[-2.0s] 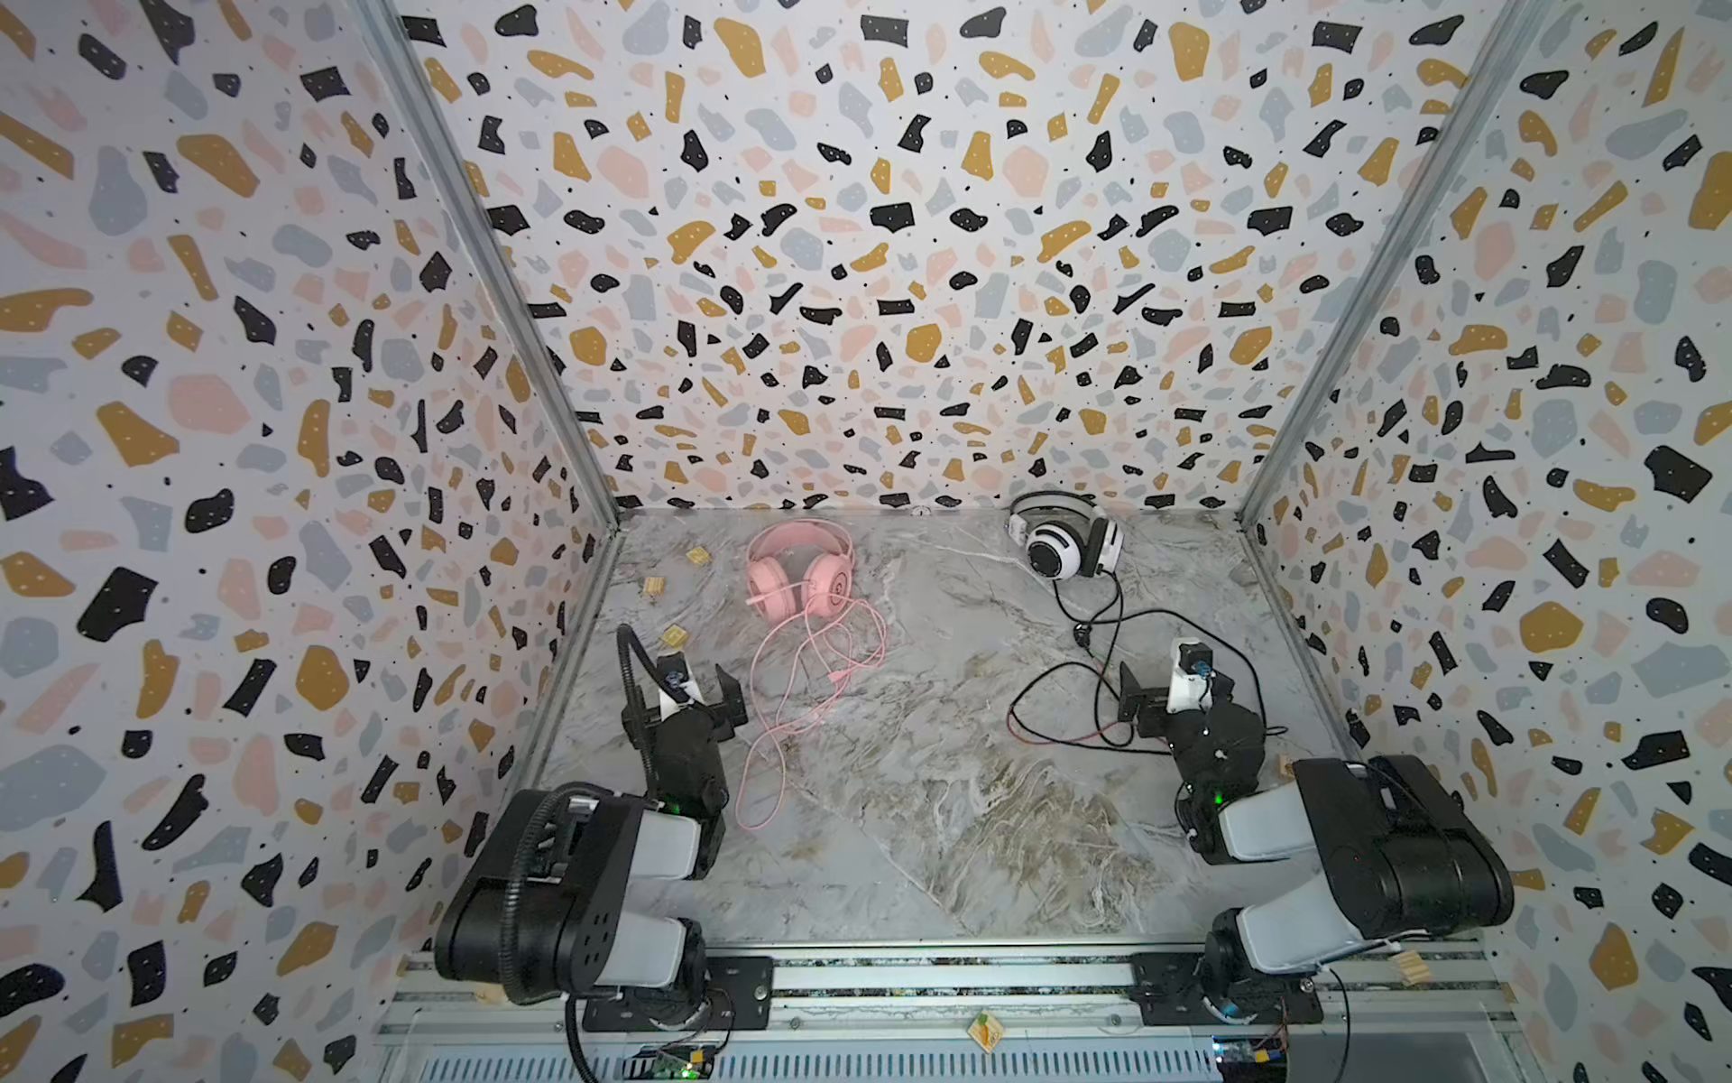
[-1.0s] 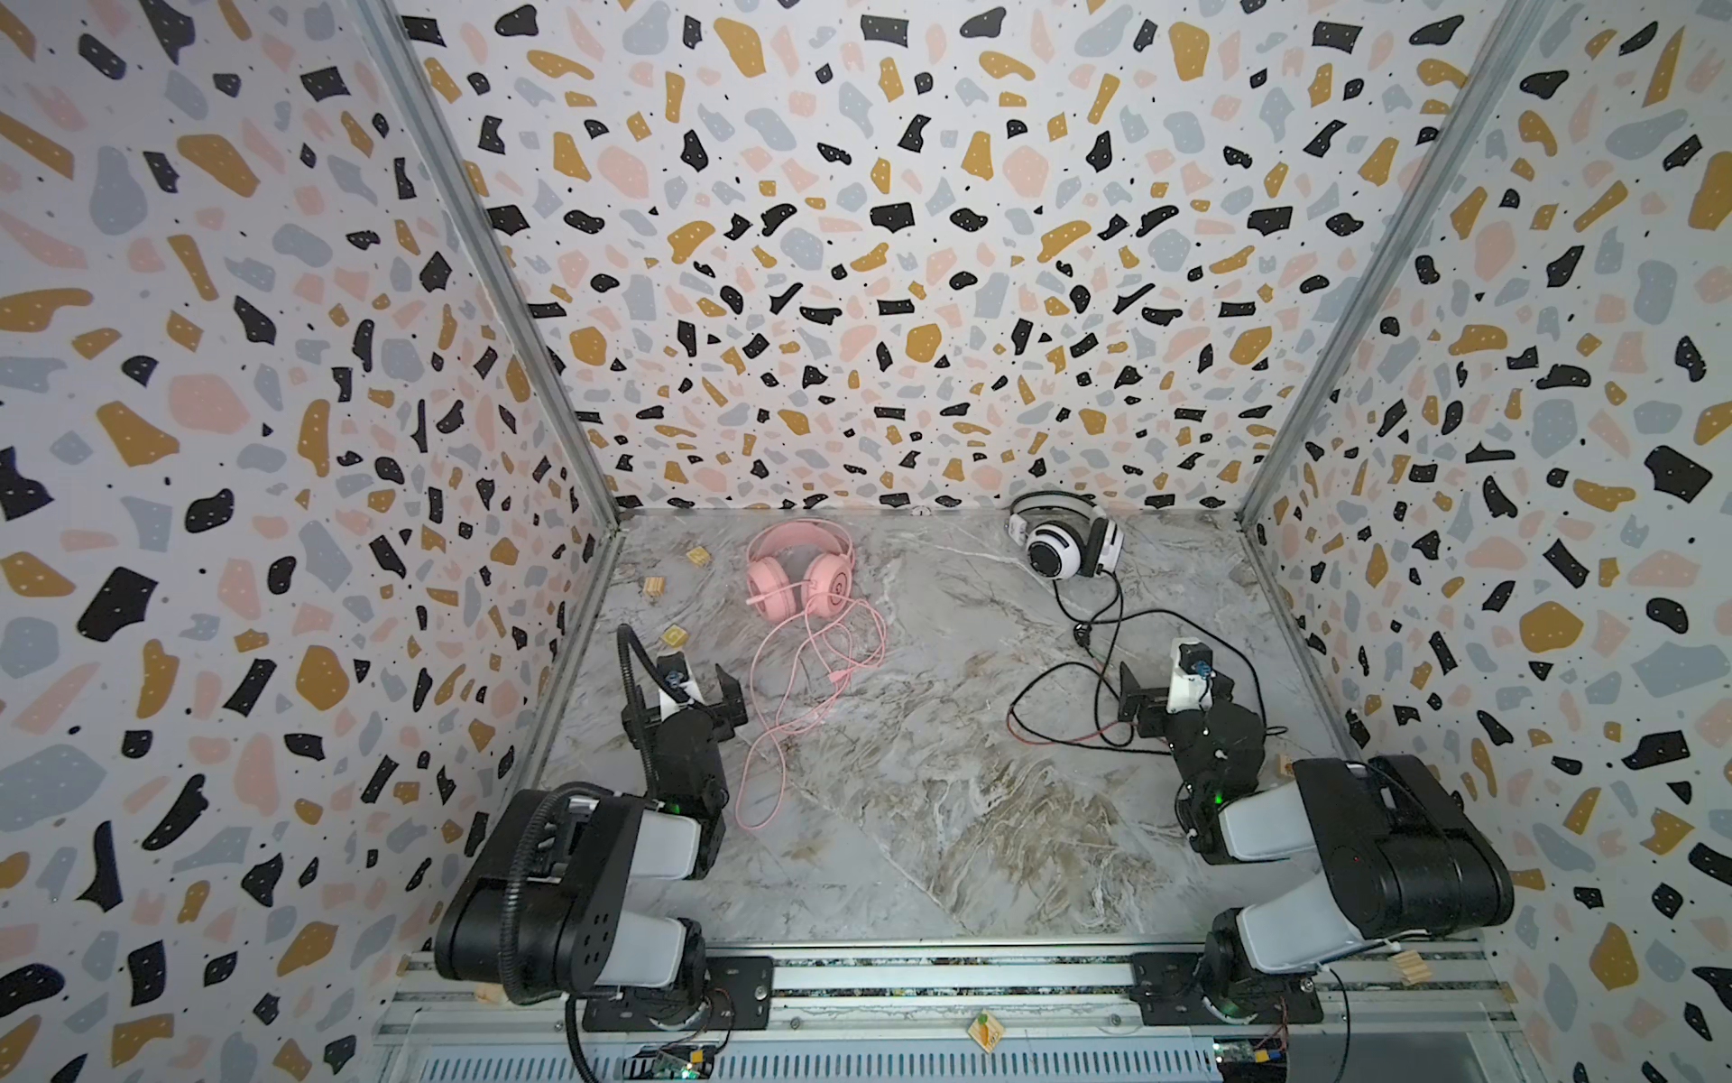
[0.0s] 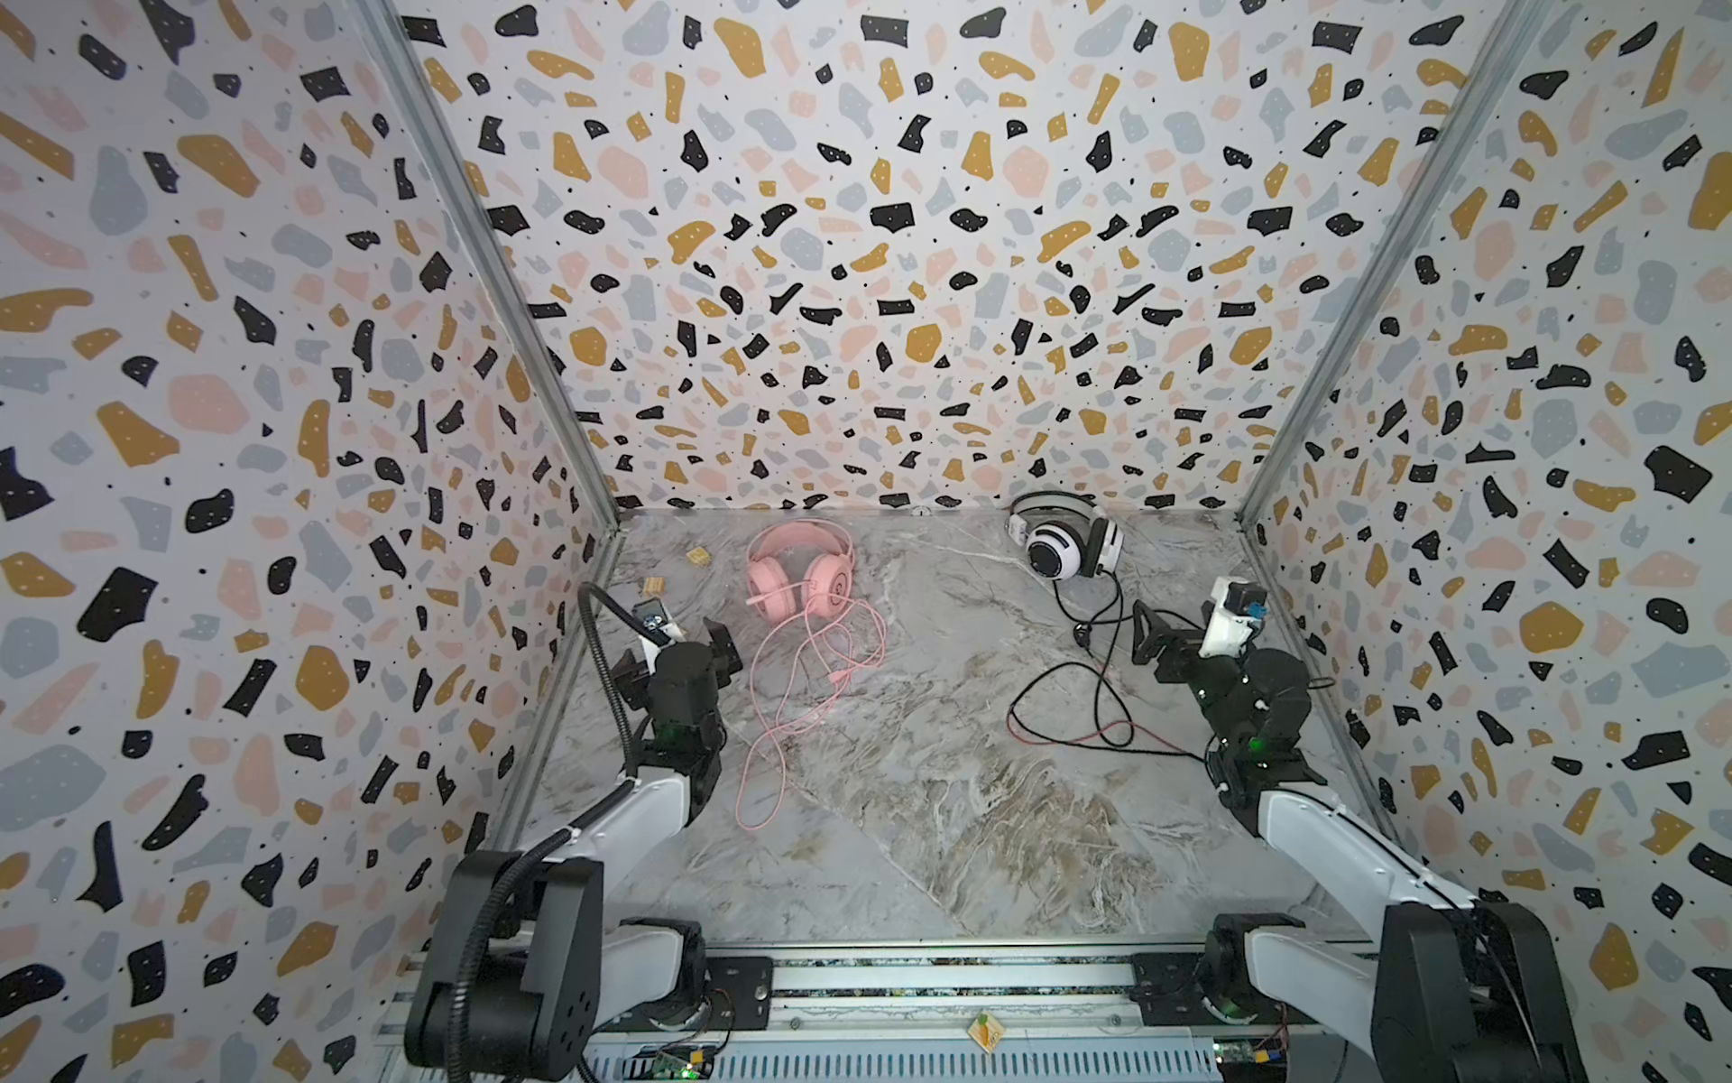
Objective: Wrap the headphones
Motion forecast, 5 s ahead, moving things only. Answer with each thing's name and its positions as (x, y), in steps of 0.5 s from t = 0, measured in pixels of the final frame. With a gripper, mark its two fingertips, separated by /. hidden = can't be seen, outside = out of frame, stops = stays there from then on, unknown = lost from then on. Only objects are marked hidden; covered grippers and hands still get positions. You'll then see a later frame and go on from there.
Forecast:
pink headphones with cable: (804, 585) (804, 585) (804, 585) (804, 585) (806, 589) (803, 609) (796, 631) (796, 631) (806, 633) (828, 638) (843, 641)
robot's left gripper: (633, 651)/(702, 624) (665, 567)/(731, 543) (719, 530)/(778, 518) (752, 560)/(796, 549) (757, 567)/(790, 558) (755, 587)/(771, 583) (753, 580)/(754, 580) (718, 604)/(761, 591) (742, 615)/(779, 604) (772, 647)/(808, 636) (790, 621)/(832, 609)
robot's right gripper: (1136, 604)/(1199, 603) (1017, 659)/(1063, 646) (952, 724)/(999, 697) (956, 720)/(1005, 694) (956, 717)/(1006, 693) (957, 715)/(1007, 691) (954, 717)/(1004, 693) (860, 590)/(906, 586) (840, 597)/(885, 599) (854, 606)/(899, 603) (858, 592)/(908, 582)

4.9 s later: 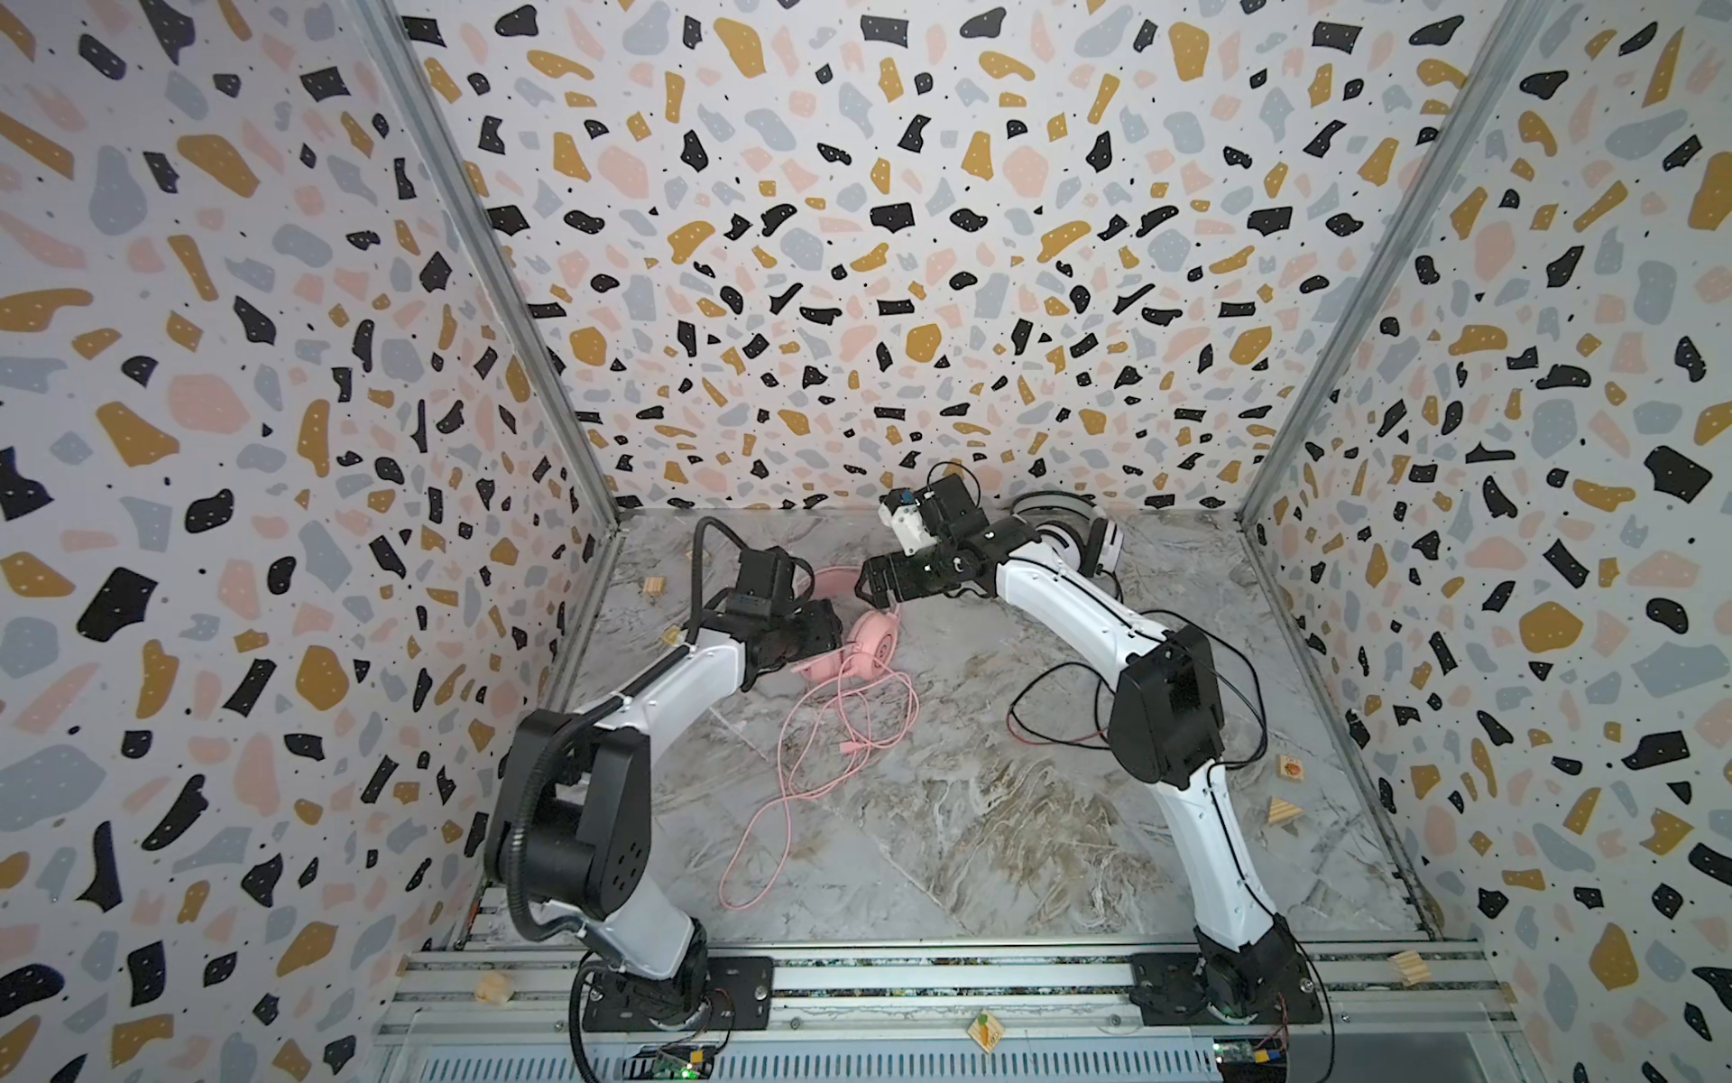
pink headphones with cable: (844, 642) (839, 639) (839, 639) (863, 636) (888, 631) (890, 631) (888, 631) (885, 631) (894, 650) (893, 650) (881, 664)
robot's left gripper: (801, 638)/(839, 627) (744, 613)/(791, 597) (740, 618)/(788, 603) (737, 627)/(785, 613) (736, 635)/(784, 621) (735, 641)/(784, 627) (735, 640)/(784, 627) (735, 640)/(784, 627) (734, 640)/(784, 628) (758, 641)/(811, 633) (785, 622)/(841, 622)
robot's right gripper: (857, 587)/(906, 577) (843, 617)/(898, 610) (834, 621)/(892, 617) (884, 621)/(941, 614) (874, 607)/(930, 596) (890, 611)/(945, 601) (902, 617)/(959, 609) (889, 637)/(943, 630) (921, 640)/(950, 633) (933, 632)/(960, 616) (913, 647)/(938, 626)

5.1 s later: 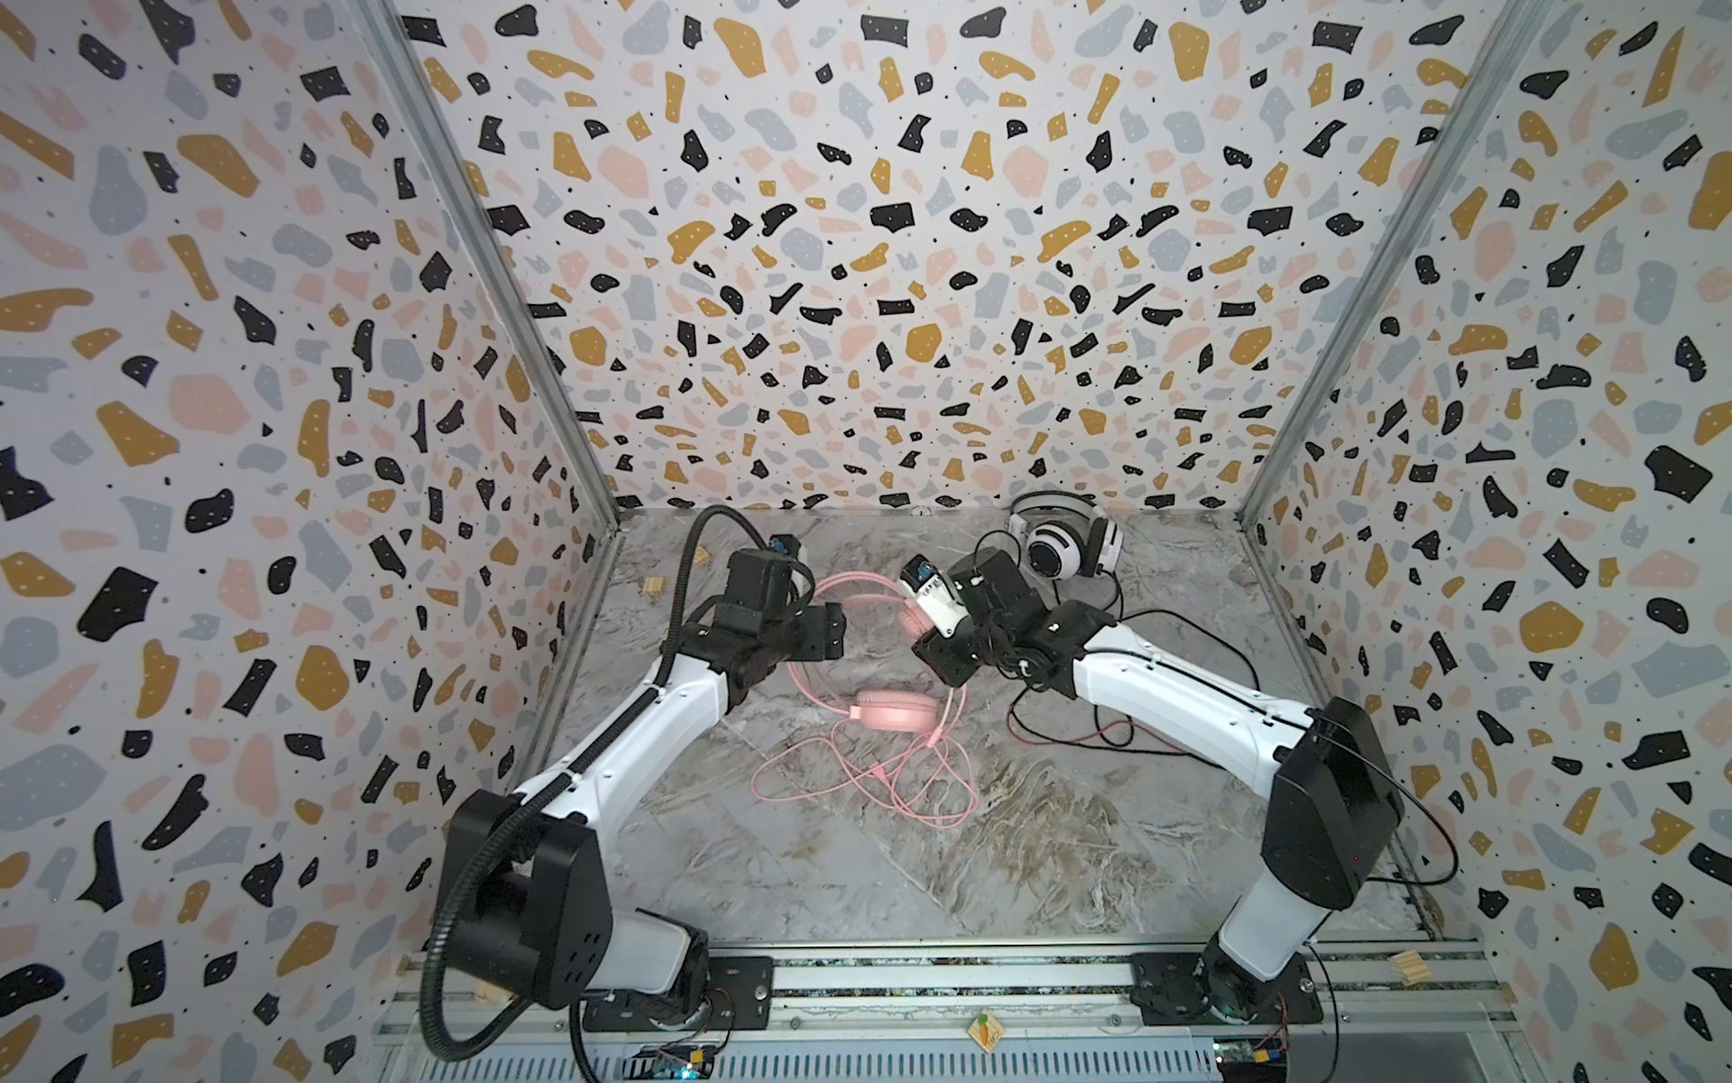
pink headphones with cable: (880, 666) (875, 668) (872, 666) (851, 621) (865, 519) (866, 497) (830, 469) (792, 441) (774, 431) (820, 507) (862, 593)
robot's left gripper: (785, 622)/(841, 624) (797, 631)/(824, 633) (793, 630)/(797, 630) (764, 609)/(767, 608) (764, 504)/(768, 503) (765, 486)/(768, 485) (765, 482)/(768, 481) (698, 461)/(701, 460) (680, 459)/(682, 457) (703, 536)/(707, 535) (772, 585)/(775, 584)
robot's right gripper: (912, 646)/(936, 624) (908, 655)/(930, 630) (904, 656)/(943, 616) (980, 661)/(1022, 636) (916, 727)/(943, 700) (907, 699)/(932, 673) (898, 725)/(909, 714) (938, 736)/(939, 735) (955, 713)/(956, 712) (943, 691)/(944, 690) (940, 652)/(942, 650)

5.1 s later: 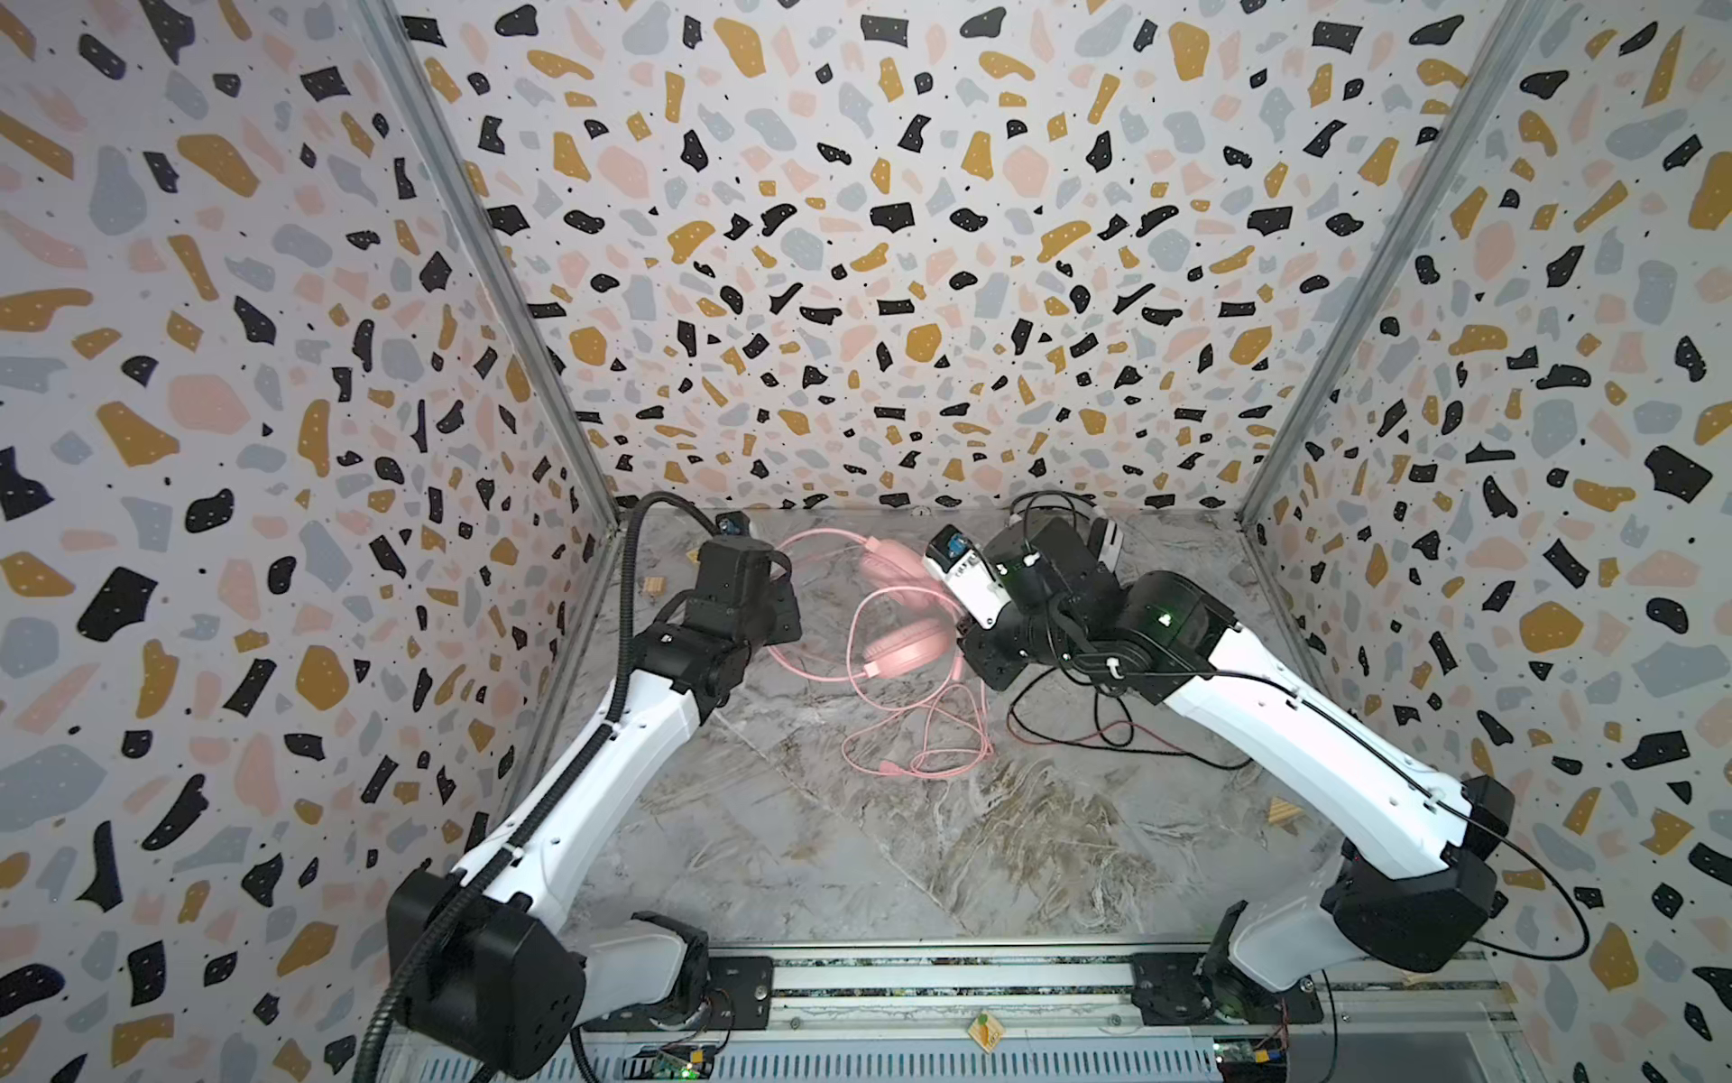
pink headphones with cable: (871, 615) (889, 642) (908, 667) (914, 649) (911, 605) (908, 569) (884, 513) (846, 460) (809, 433) (764, 435) (813, 489)
robot's left gripper: (770, 598)/(773, 598) (796, 615)/(800, 615) (828, 621)/(831, 621) (842, 607)/(845, 608) (838, 566)/(841, 565) (833, 538)/(835, 538) (805, 499)/(807, 498) (779, 473)/(781, 471) (744, 459)/(745, 458) (666, 481)/(668, 478) (694, 510)/(696, 508)
robot's right gripper: (956, 629)/(958, 628) (989, 610)/(990, 609) (1000, 599)/(1002, 598) (965, 622)/(968, 620) (940, 653)/(959, 636) (922, 645)/(935, 628) (927, 666)/(928, 665) (942, 686)/(942, 685) (965, 716)/(966, 715) (939, 723)/(939, 723) (938, 713)/(939, 712)

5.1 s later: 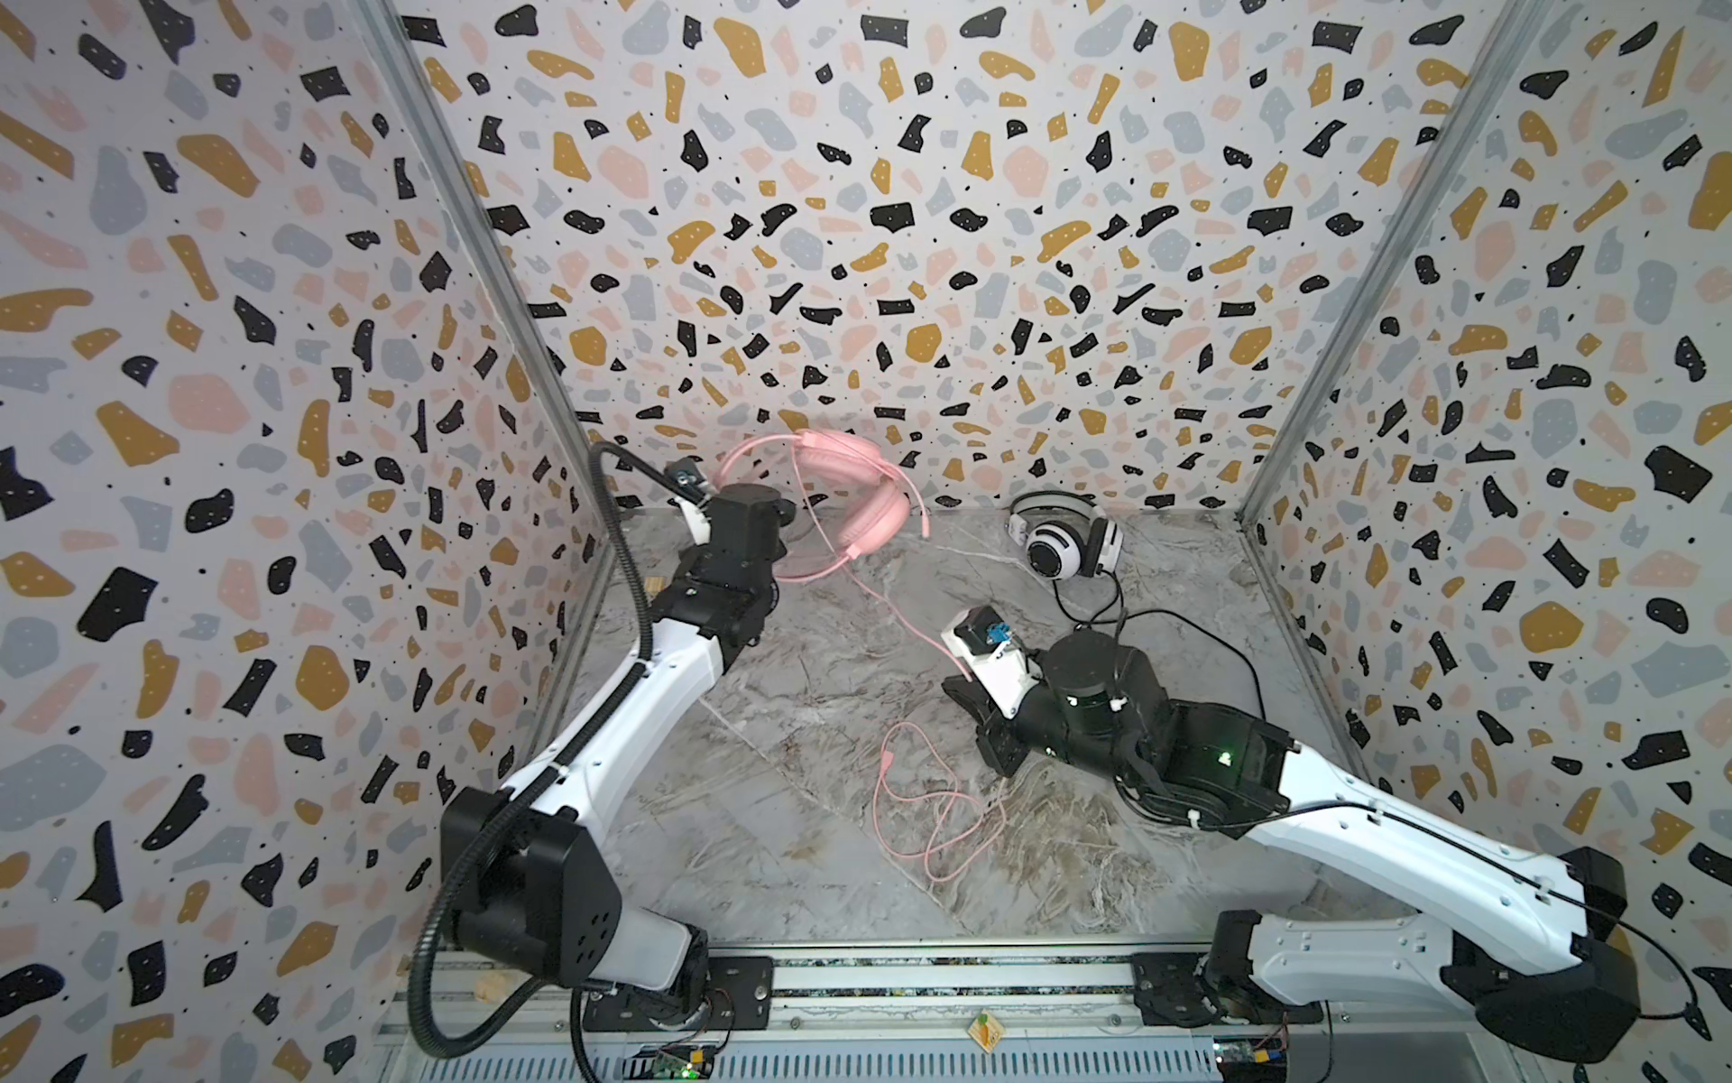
pink headphones with cable: (825, 504) (899, 605) (920, 673) (932, 693) (946, 680) (970, 633) (967, 567) (917, 489) (842, 447) (826, 489) (834, 537)
robot's left gripper: (723, 523)/(726, 522) (813, 577)/(816, 577) (837, 610)/(840, 611) (856, 614)/(859, 616) (871, 604)/(874, 605) (899, 571)/(902, 572) (891, 529)/(894, 529) (827, 474)/(830, 473) (743, 477)/(745, 474) (710, 510)/(712, 508) (727, 553)/(730, 551)
robot's right gripper: (942, 687)/(943, 686) (999, 592)/(1000, 591) (1013, 552)/(1014, 551) (1008, 563)/(1011, 561) (974, 612)/(989, 601) (946, 628)/(956, 617) (934, 661)/(940, 653) (943, 691)/(943, 690) (927, 719)/(927, 719) (929, 728)/(929, 728) (954, 658)/(954, 658)

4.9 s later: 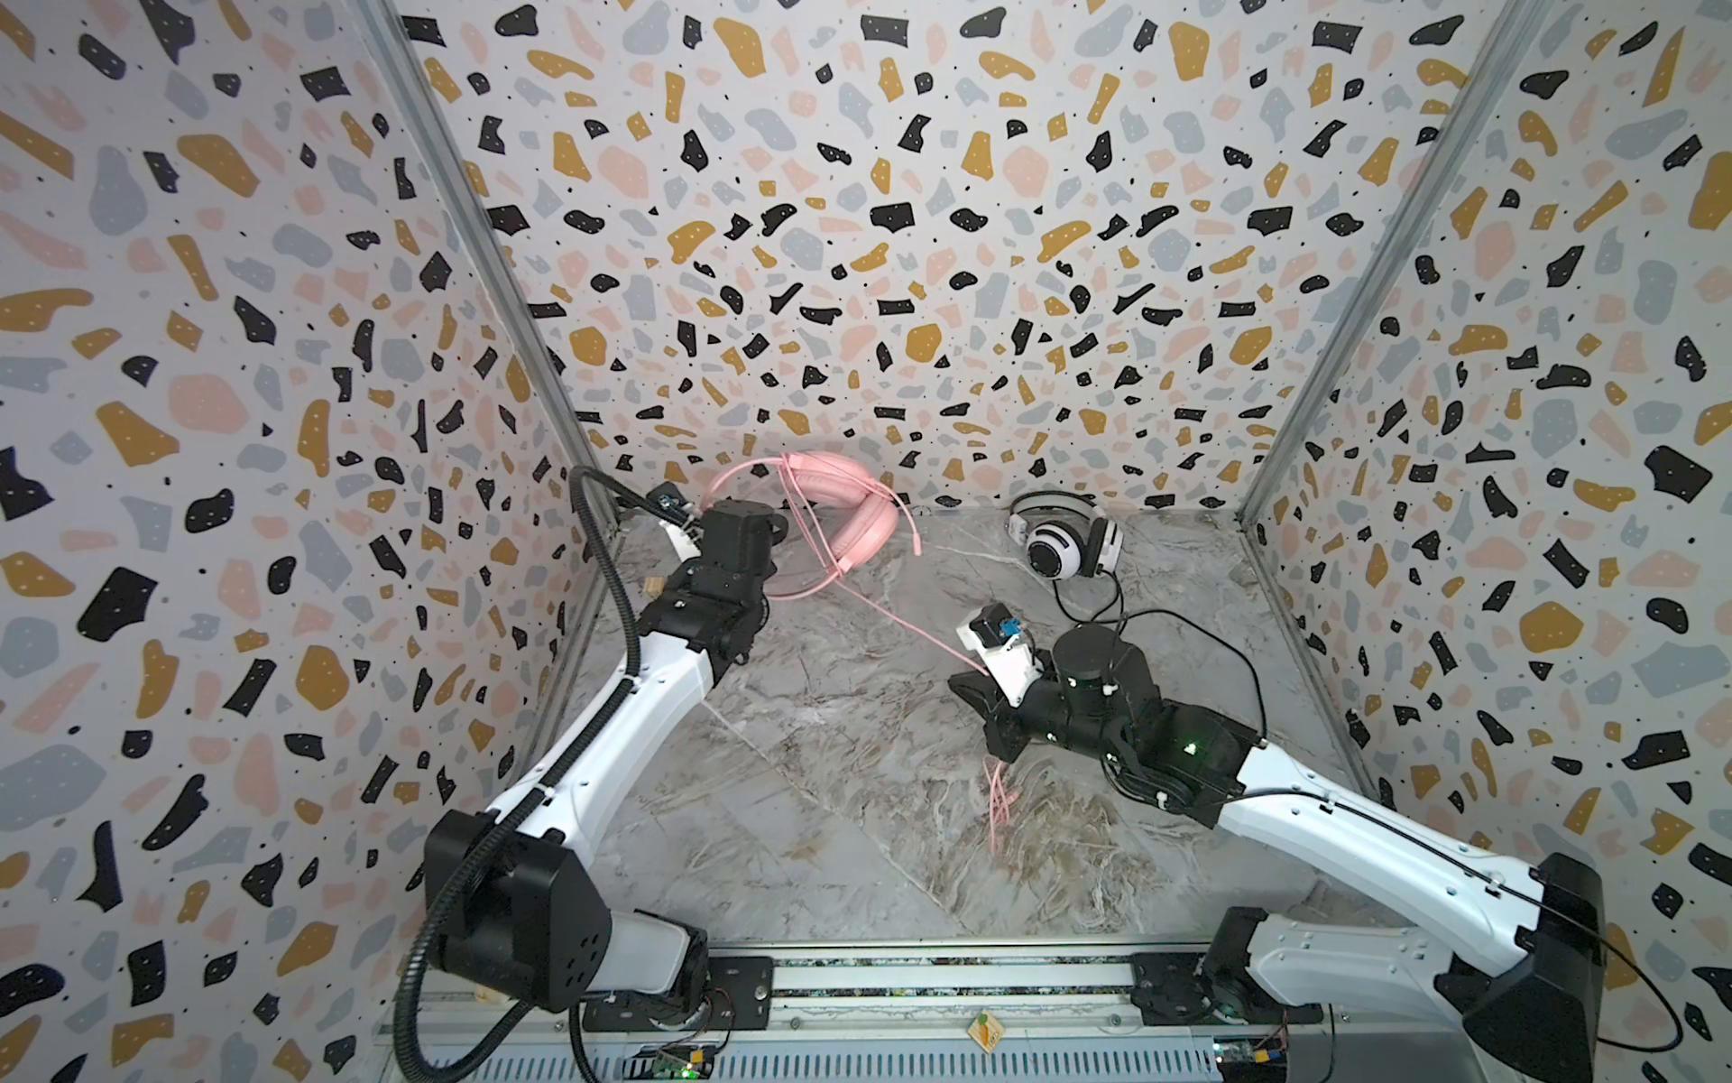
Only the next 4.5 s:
pink headphones with cable: (815, 520) (888, 585) (907, 644) (934, 685) (936, 723) (955, 704) (920, 590) (856, 522) (805, 478) (788, 464)
robot's left gripper: (709, 548)/(712, 546) (775, 571)/(778, 571) (804, 593)/(808, 593) (855, 620)/(858, 622) (873, 636)/(876, 638) (891, 613)/(894, 615) (844, 529)/(847, 530) (766, 495)/(768, 495) (696, 468)/(698, 466) (700, 471)/(703, 470)
robot's right gripper: (947, 684)/(947, 684) (978, 600)/(978, 600) (1004, 567)/(1004, 567) (986, 560)/(986, 560) (982, 580)/(989, 575) (946, 613)/(952, 606) (952, 652)/(958, 647) (982, 668)/(985, 664) (996, 677)/(996, 677) (958, 685)/(963, 680)

